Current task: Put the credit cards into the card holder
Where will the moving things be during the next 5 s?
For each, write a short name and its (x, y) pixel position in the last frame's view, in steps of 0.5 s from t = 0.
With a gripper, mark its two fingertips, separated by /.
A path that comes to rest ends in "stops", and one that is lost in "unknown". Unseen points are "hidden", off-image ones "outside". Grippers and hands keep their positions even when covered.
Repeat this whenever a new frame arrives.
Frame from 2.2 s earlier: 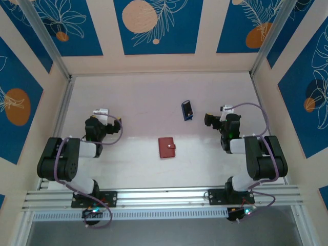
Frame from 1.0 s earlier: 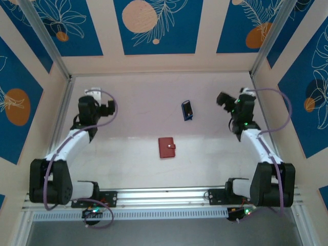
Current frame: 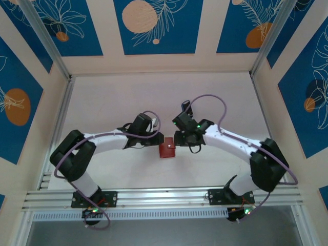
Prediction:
robot's right gripper: (178, 141)/(186, 141) (169, 144)/(176, 143) (169, 147)/(176, 145) (168, 147)/(177, 146) (168, 147)/(177, 146) (167, 148)/(177, 147) (168, 146)/(175, 145) (171, 144)/(171, 144) (185, 143)/(186, 143) (178, 139)/(178, 139) (172, 144)/(172, 144)

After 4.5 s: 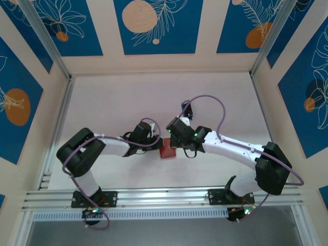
red card holder wallet: (168, 148) (167, 149) (167, 149) (167, 150) (167, 150) (167, 150) (170, 151) (173, 152) (169, 152) (164, 151) (164, 151)
robot's left gripper: (164, 144)/(164, 144) (163, 144)/(163, 144) (163, 145)/(163, 145) (163, 143)/(163, 143) (158, 149)/(158, 149) (159, 151)/(159, 151) (160, 151)/(160, 151) (166, 149)/(166, 149) (159, 147)/(159, 147) (144, 144)/(144, 144) (153, 146)/(153, 146)
robot's right gripper: (178, 139)/(178, 139) (172, 144)/(172, 144) (178, 145)/(178, 145) (179, 146)/(179, 146) (179, 146)/(179, 146) (179, 146)/(179, 146) (176, 147)/(176, 147) (171, 147)/(171, 147) (167, 143)/(167, 143) (158, 145)/(158, 145) (157, 147)/(157, 147)

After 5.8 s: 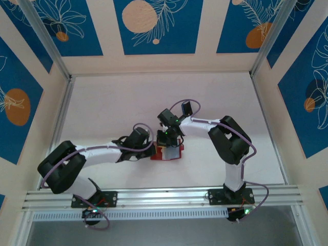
robot's left gripper: (155, 150)/(155, 150) (154, 153)/(154, 153) (155, 153)/(155, 153) (155, 153)/(155, 153) (156, 153)/(156, 153) (156, 153)/(156, 153) (155, 155)/(158, 155) (161, 153)/(168, 157) (160, 153)/(165, 156) (163, 154)/(163, 154) (173, 148)/(173, 148)
robot's right gripper: (159, 145)/(159, 145) (161, 144)/(161, 144) (171, 140)/(171, 140) (177, 143)/(177, 143) (178, 144)/(178, 144) (170, 146)/(171, 146) (167, 146)/(167, 146) (167, 146)/(167, 146) (167, 146)/(167, 146) (167, 146)/(168, 146) (177, 139)/(180, 139)

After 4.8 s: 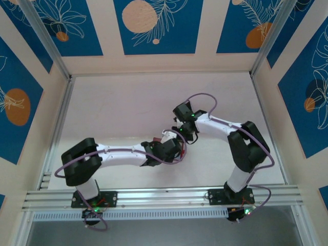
red card holder wallet: (168, 148) (171, 150) (169, 152) (167, 153) (167, 153) (168, 153) (171, 155) (171, 155) (171, 155) (171, 155) (171, 152)
robot's left gripper: (168, 150)/(168, 150) (169, 155)/(169, 155) (165, 158)/(165, 158) (162, 156)/(162, 156) (153, 155)/(154, 155) (144, 150)/(147, 150) (159, 151)/(161, 152) (159, 151)/(160, 151) (159, 151)/(159, 151) (159, 151)/(159, 151) (152, 154)/(152, 154)
robot's right gripper: (173, 141)/(176, 141) (180, 142)/(184, 142) (176, 140)/(176, 140) (172, 148)/(172, 148) (170, 148)/(170, 148) (169, 148)/(169, 148) (174, 149)/(175, 149) (175, 150)/(175, 150) (178, 151)/(178, 151) (180, 153)/(181, 153) (176, 146)/(176, 146)

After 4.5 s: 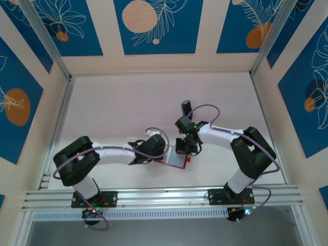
robot's left gripper: (159, 151)/(159, 151) (152, 154)/(152, 154) (153, 146)/(154, 146) (171, 146)/(172, 146) (176, 148)/(177, 148) (173, 149)/(174, 149) (170, 147)/(171, 147) (161, 146)/(163, 146) (161, 151)/(161, 151) stops
robot's right gripper: (181, 153)/(181, 153) (176, 147)/(176, 147) (187, 146)/(187, 146) (196, 157)/(196, 157) (195, 156)/(195, 156) (192, 154)/(192, 154) (191, 130)/(191, 130) (195, 101)/(198, 103) (191, 99)/(194, 101) stops

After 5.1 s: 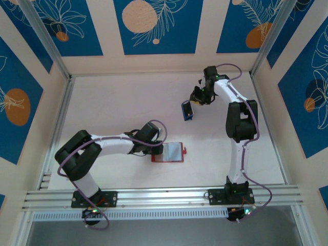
robot's right gripper: (191, 101)/(194, 102) (191, 103)/(194, 104) (190, 104)/(192, 105) (189, 105)/(189, 105) (186, 107)/(187, 107) (185, 107)/(188, 107) (188, 108)/(190, 109) (187, 110)/(190, 110) (186, 110)/(189, 110) (183, 110)/(186, 110) (181, 109)/(184, 109)

